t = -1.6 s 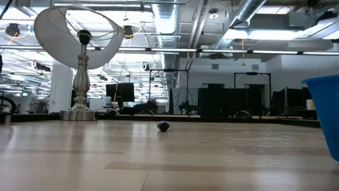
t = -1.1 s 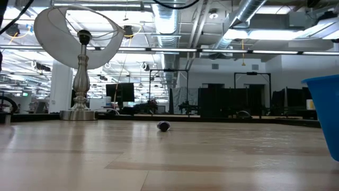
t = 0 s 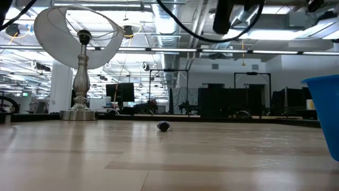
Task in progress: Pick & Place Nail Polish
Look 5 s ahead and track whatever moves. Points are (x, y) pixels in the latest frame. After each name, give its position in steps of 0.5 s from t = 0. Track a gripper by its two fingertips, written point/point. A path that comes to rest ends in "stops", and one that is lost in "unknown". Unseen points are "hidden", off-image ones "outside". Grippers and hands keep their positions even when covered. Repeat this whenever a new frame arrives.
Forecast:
robot's left gripper: outside outside outside outside outside outside outside (176, 23)/(188, 15) (183, 94)/(197, 91) (171, 124)/(184, 125) (160, 133)/(173, 133)

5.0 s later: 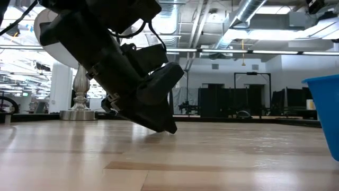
purple nail polish bottle: hidden hidden hidden (162, 126) (168, 126) (174, 112) (179, 56) hidden hidden hidden hidden
robot's left gripper: (160, 133)/(173, 133) (145, 116)/(157, 117) (160, 102)/(172, 102) (155, 124)/(168, 126) (163, 133)/(169, 134) (166, 122)/(170, 122) (174, 47)/(177, 45) outside outside outside outside

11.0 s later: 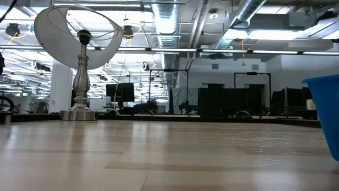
robot's left gripper: outside outside outside outside outside outside outside outside outside outside (89, 5)/(89, 5)
robot's right gripper: outside outside outside outside outside outside outside outside (329, 39)/(329, 39) (264, 77)/(264, 84) (246, 120)/(254, 121)

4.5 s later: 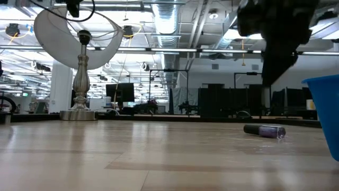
purple nail polish bottle: (265, 131) (265, 131) (271, 131) (272, 114) (260, 87) hidden hidden hidden hidden hidden hidden
robot's left gripper: outside (89, 5)/(89, 5) (91, 27)/(91, 27) (91, 31)/(91, 31) stops
robot's right gripper: (264, 77)/(264, 84) (246, 120)/(254, 121) (254, 142)/(261, 140) (252, 133)/(253, 133) (247, 67)/(248, 69) outside outside outside outside outside (327, 12)/(327, 12)

